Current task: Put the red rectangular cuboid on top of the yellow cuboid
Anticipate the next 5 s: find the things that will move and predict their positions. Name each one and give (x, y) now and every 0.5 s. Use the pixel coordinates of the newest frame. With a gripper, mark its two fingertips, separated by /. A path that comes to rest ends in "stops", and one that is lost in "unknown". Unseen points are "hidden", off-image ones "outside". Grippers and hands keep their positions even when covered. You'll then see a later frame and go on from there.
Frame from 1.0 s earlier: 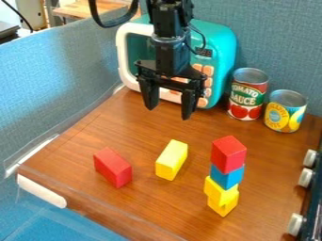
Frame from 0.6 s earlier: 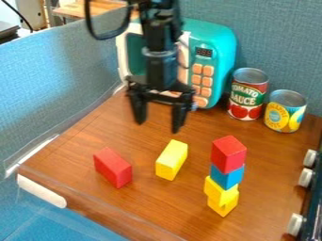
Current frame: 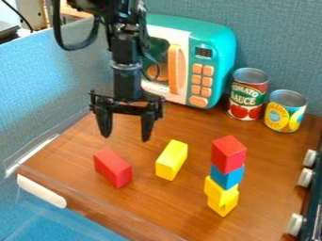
red rectangular block: (113, 168) (113, 168) (113, 168) (113, 168) (113, 167) (121, 156) (156, 102) (164, 110) (168, 125) (165, 138) (166, 141)
black robot gripper: (106, 137)/(145, 141) (110, 154)/(148, 152) (107, 163)/(143, 157) (104, 172)/(137, 161) (103, 178)/(132, 165) (111, 167)/(136, 158) (141, 110)/(171, 108) (150, 115)/(177, 119) (155, 129)/(180, 135) (151, 142)/(175, 149) (151, 145)/(175, 153)

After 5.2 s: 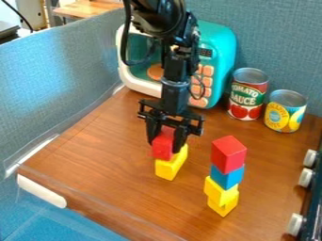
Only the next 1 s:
red rectangular block: (167, 142) (169, 144) (173, 146)
black robot gripper: (151, 145)/(176, 153) (154, 147)/(180, 155) (155, 148)/(191, 155)

